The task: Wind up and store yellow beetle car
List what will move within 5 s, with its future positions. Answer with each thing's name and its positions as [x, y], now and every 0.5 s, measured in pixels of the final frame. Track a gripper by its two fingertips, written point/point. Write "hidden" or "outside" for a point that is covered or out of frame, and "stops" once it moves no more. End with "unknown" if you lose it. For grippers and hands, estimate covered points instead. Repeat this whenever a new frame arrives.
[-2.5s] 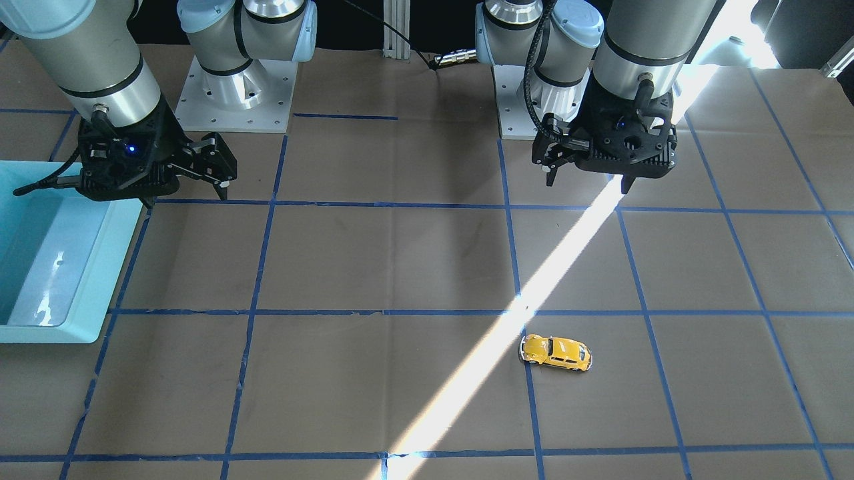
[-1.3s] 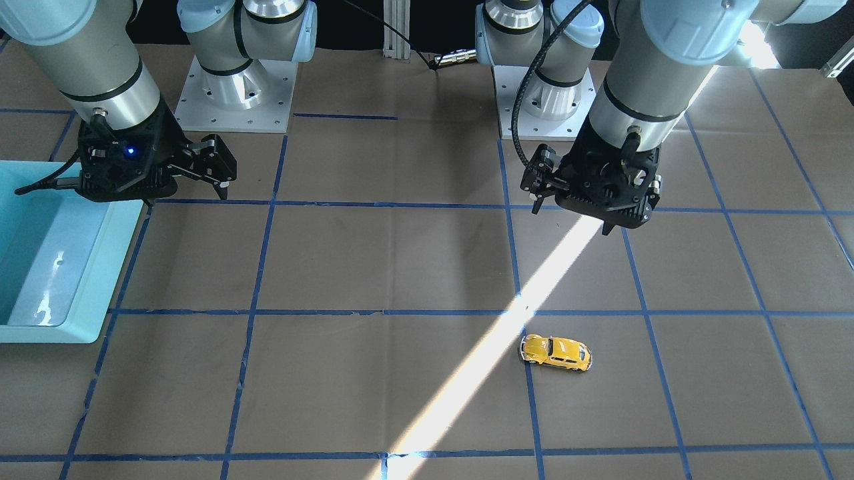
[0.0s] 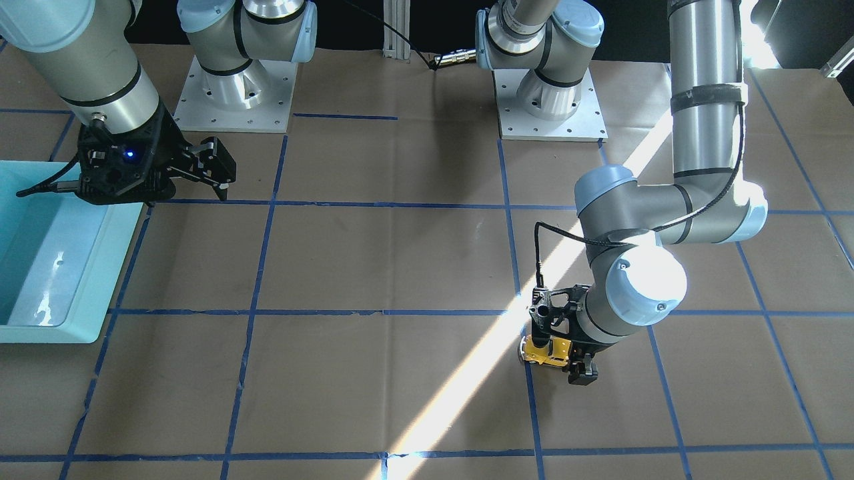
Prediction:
yellow beetle toy car: [555, 352] [555, 352] [555, 354] [556, 355] [558, 356] [560, 356] [561, 356] [562, 356] [566, 356] [575, 357] [584, 357]
robot's left gripper: [569, 367]/[567, 319] [570, 372]/[570, 330] [568, 369]/[568, 343] [570, 368]/[570, 344] [572, 367]/[571, 343] [573, 367]/[570, 343] [571, 367]/[568, 343] [571, 367]/[568, 343] [580, 368]/[577, 344] [591, 368]/[586, 344] [598, 368]/[594, 345]

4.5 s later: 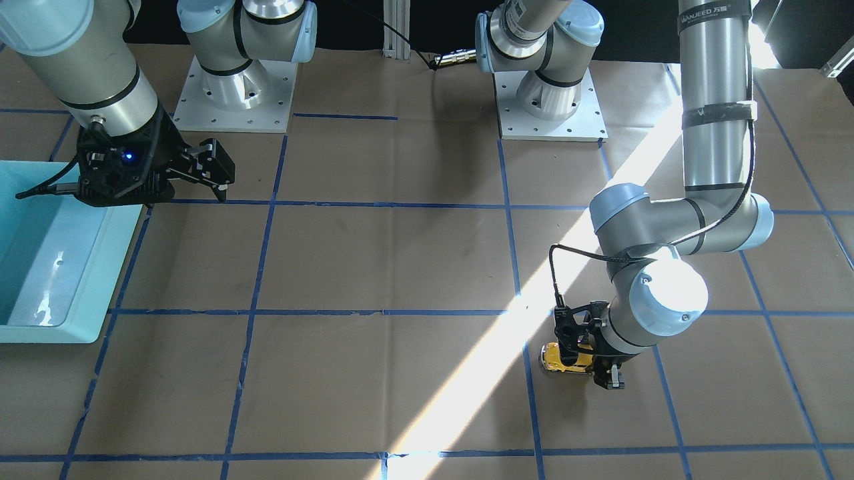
yellow beetle toy car: [575, 357] [585, 357] [594, 357] [603, 357] [606, 359] [609, 358] [612, 358] [615, 357] [619, 357] [612, 357] [604, 357]
robot's left gripper: [591, 368]/[587, 344] [599, 368]/[594, 345] [610, 367]/[604, 344] [620, 366]/[613, 343] [622, 367]/[616, 344] [628, 367]/[621, 343] [630, 366]/[623, 343] [631, 366]/[624, 343] [636, 366]/[629, 343] [637, 365]/[629, 342] [655, 364]/[639, 315]

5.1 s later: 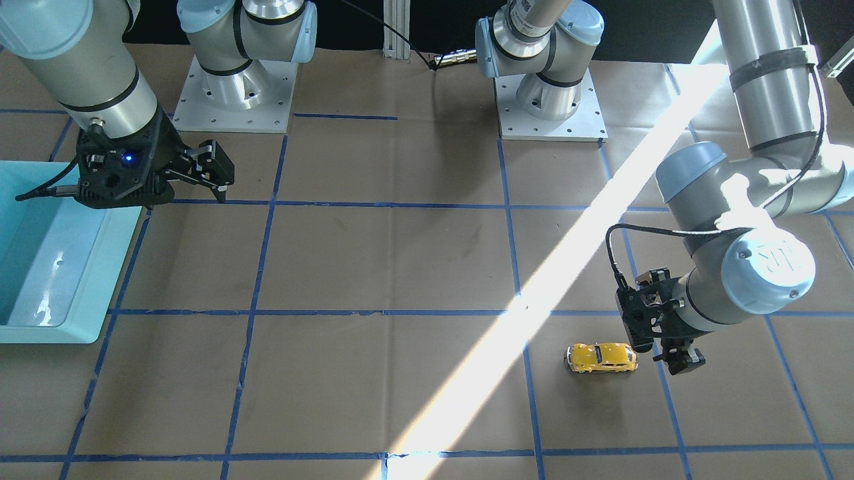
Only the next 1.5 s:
yellow beetle toy car: [602, 357] [562, 358] [522, 360] [464, 360]
robot's left gripper: [657, 354]/[638, 302] [628, 276]/[586, 229] [597, 218]/[535, 196] [586, 208]/[522, 200]

